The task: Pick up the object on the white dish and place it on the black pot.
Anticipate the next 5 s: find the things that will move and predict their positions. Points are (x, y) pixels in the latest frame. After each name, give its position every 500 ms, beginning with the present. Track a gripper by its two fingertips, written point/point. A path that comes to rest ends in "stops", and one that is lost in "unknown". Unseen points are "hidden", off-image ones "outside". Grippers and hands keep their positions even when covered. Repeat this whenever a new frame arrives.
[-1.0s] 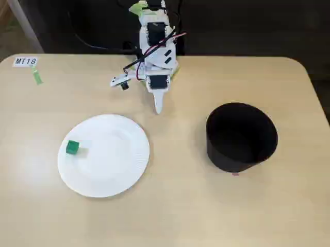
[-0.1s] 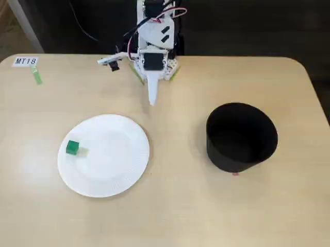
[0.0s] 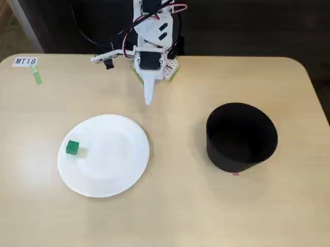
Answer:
small green cube: (73, 148) (73, 148) (73, 148) (73, 148) (73, 148) (74, 146) (78, 140) (83, 135) (138, 114) (226, 116) (252, 124)
gripper: (146, 102)/(146, 102) (97, 105)/(97, 105) (86, 117)/(86, 118) (80, 123)/(73, 141) (78, 126)/(70, 146) (77, 133)/(68, 153) (77, 136)/(74, 142) (69, 132)/(65, 138) (160, 103)/(161, 103) (252, 109)/(260, 109) (246, 125)/(254, 126)

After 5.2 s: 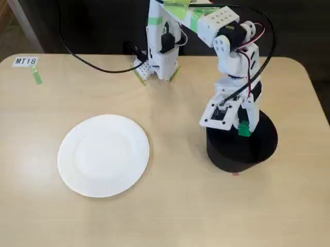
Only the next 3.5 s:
small green cube: (245, 129) (245, 134) (245, 139) (245, 143) stops
gripper: (241, 128)/(248, 129) (240, 125)/(266, 128) (240, 123)/(241, 123) (172, 100)/(172, 100) (161, 101)/(161, 101) (160, 108)/(160, 108) (159, 113)/(159, 113) (159, 114)/(159, 114)

